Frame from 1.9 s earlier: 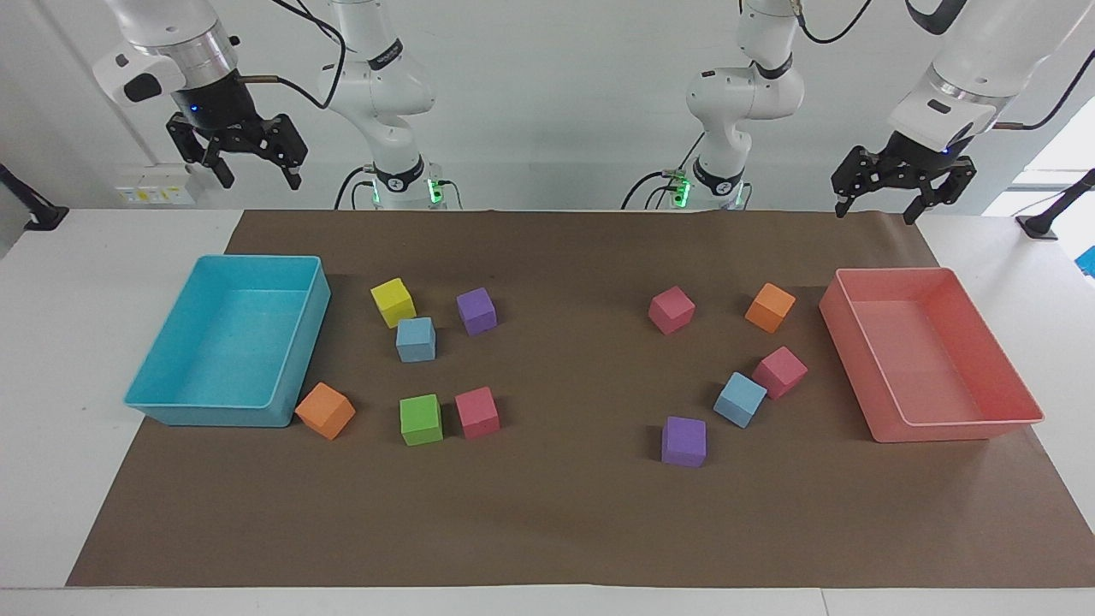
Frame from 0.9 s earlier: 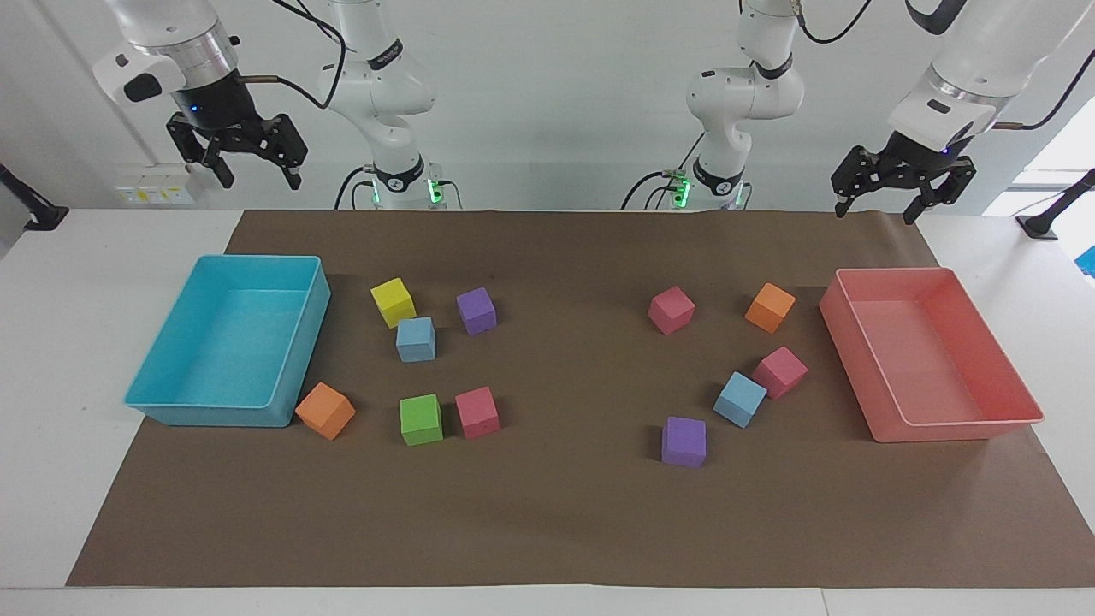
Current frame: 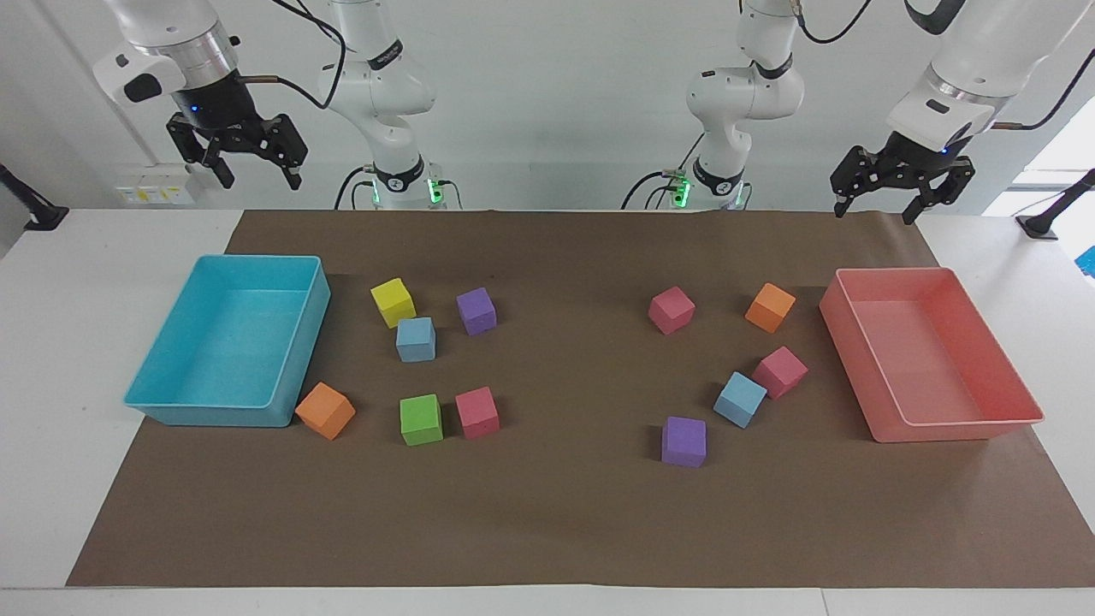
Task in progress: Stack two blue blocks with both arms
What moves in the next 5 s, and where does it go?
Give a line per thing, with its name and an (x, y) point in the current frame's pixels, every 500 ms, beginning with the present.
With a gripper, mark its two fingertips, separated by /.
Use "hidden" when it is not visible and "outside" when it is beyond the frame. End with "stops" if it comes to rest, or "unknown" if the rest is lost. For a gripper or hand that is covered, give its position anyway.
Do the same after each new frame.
robot's right gripper: (232, 183)/(294, 185) (232, 183)/(294, 185) (232, 183)/(294, 185) (243, 182)/(306, 183) (273, 189)/(335, 189) (303, 224)/(363, 224) (331, 262)/(386, 261) (366, 299)/(416, 299) (372, 310)/(420, 311) (388, 326)/(435, 325) (392, 331)/(437, 330)

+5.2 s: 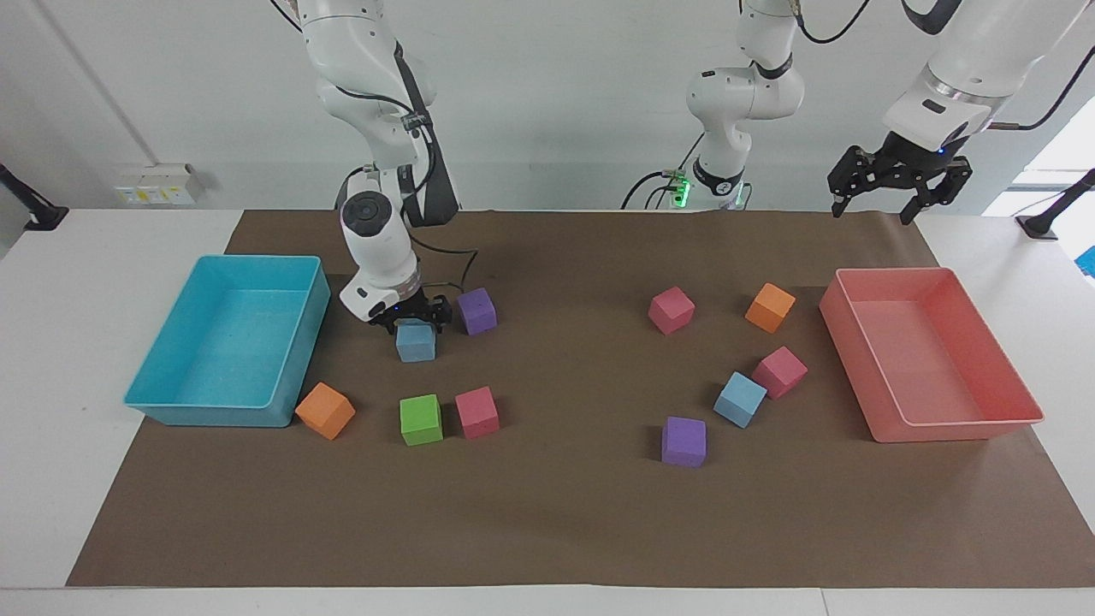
blue block: (416, 339) (412, 340) (408, 338) (396, 324) (383, 302) (438, 316) (507, 336) (561, 352) (580, 360) (584, 354) (579, 351)
robot's right gripper: (393, 332)/(437, 331) (396, 334)/(434, 333) (402, 336)/(429, 335) (383, 312)/(409, 312) (375, 294)/(402, 294) (428, 308)/(457, 308) (494, 326)/(521, 327) (551, 344)/(577, 345) (566, 354)/(590, 353) (570, 347)/(593, 346) (564, 344)/(587, 343)

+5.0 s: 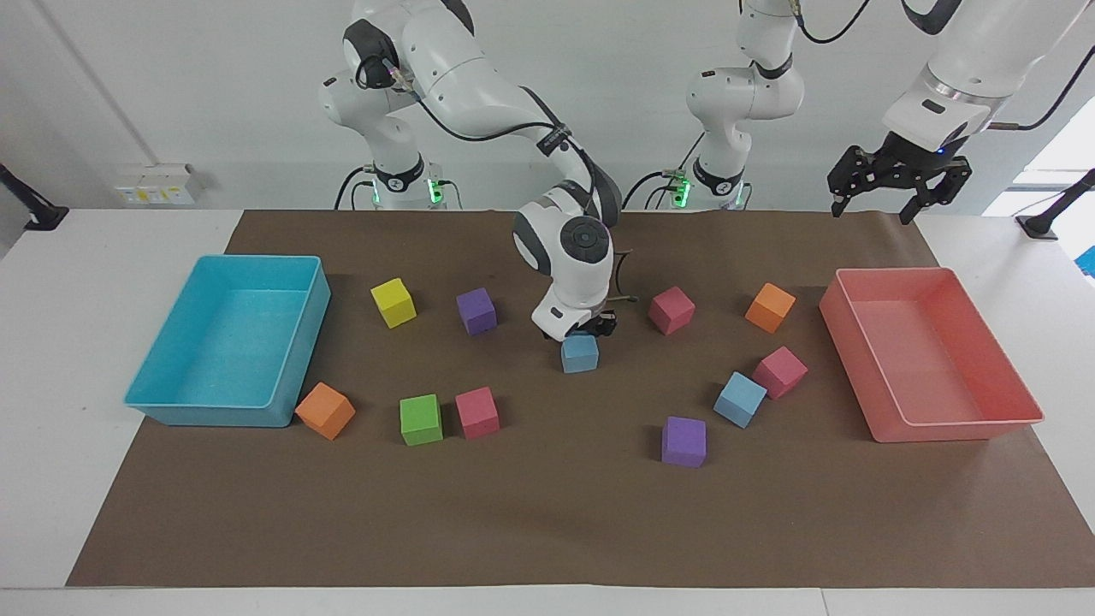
robot's left gripper: (842, 211)/(906, 217) (841, 211)/(906, 217) (841, 212)/(905, 217) (826, 258)/(883, 251) (803, 322)/(847, 304) (759, 396)/(790, 366) (747, 411)/(775, 380) (735, 412)/(762, 382) (730, 411)/(756, 382) (735, 408)/(751, 390) (739, 410)/(754, 393)
robot's right gripper: (564, 344)/(587, 343) (555, 341)/(598, 339) (533, 331)/(583, 329) (461, 307)/(515, 308) (384, 292)/(440, 295) (314, 264)/(372, 266) (342, 275)/(393, 265) (406, 312)/(445, 293) (480, 322)/(502, 306) (520, 336)/(521, 336) (539, 345)/(539, 345)

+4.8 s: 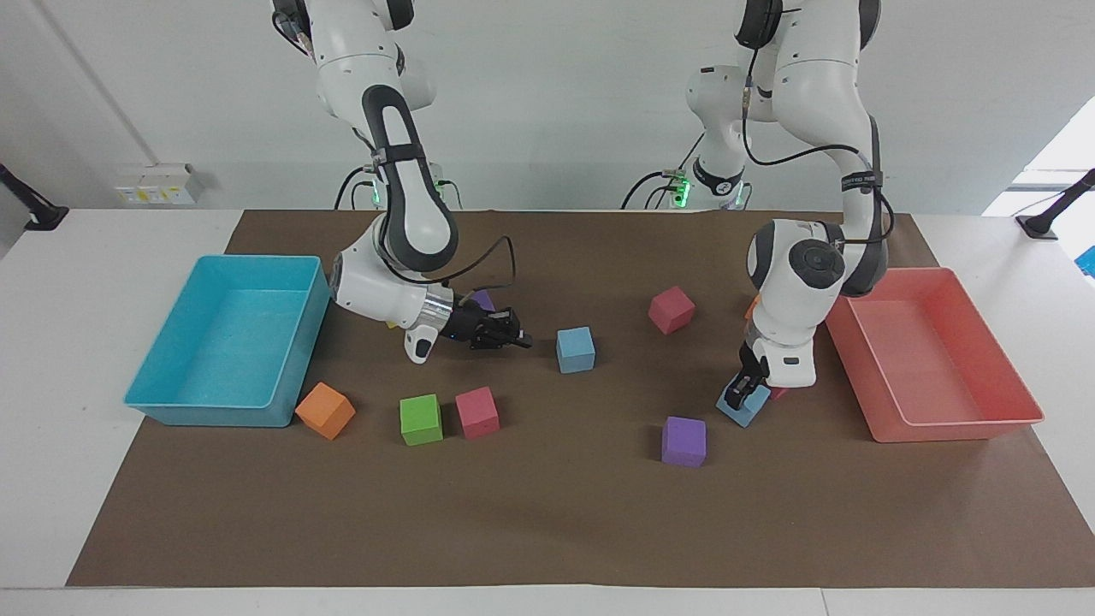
blue block: (743, 399) (751, 404) (766, 361) (758, 328) (696, 310) (637, 306) (592, 315) (577, 324) stops
robot's left gripper: (738, 409)/(753, 392) (747, 411)/(761, 393) (758, 374)/(778, 359) (750, 329)/(776, 319) (685, 311)/(714, 306) (618, 301)/(647, 300) (570, 317)/(597, 316) (559, 325)/(586, 322) stops

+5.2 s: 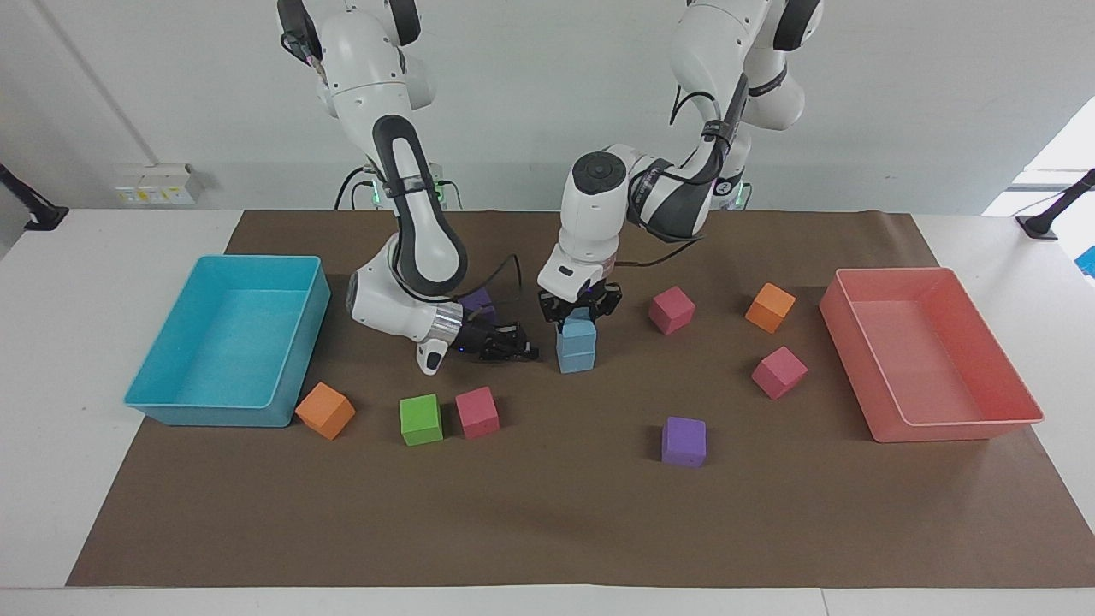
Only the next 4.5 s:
robot's left gripper: (562, 332)/(589, 329) (563, 332)/(589, 329) (562, 332)/(591, 329) (555, 330)/(598, 325) (565, 313)/(613, 307) (641, 275)/(693, 274) (726, 273)/(782, 275) (791, 251)/(852, 252) (819, 237)/(882, 240) (813, 211)/(877, 218)
robot's right gripper: (535, 356)/(536, 356) (536, 356)/(536, 356) (536, 356)/(536, 356) (534, 358)/(534, 358) (532, 360)/(532, 360) (519, 360)/(520, 360) (477, 368)/(500, 357) (429, 350)/(471, 340) (365, 326)/(414, 323) (301, 303)/(353, 308)

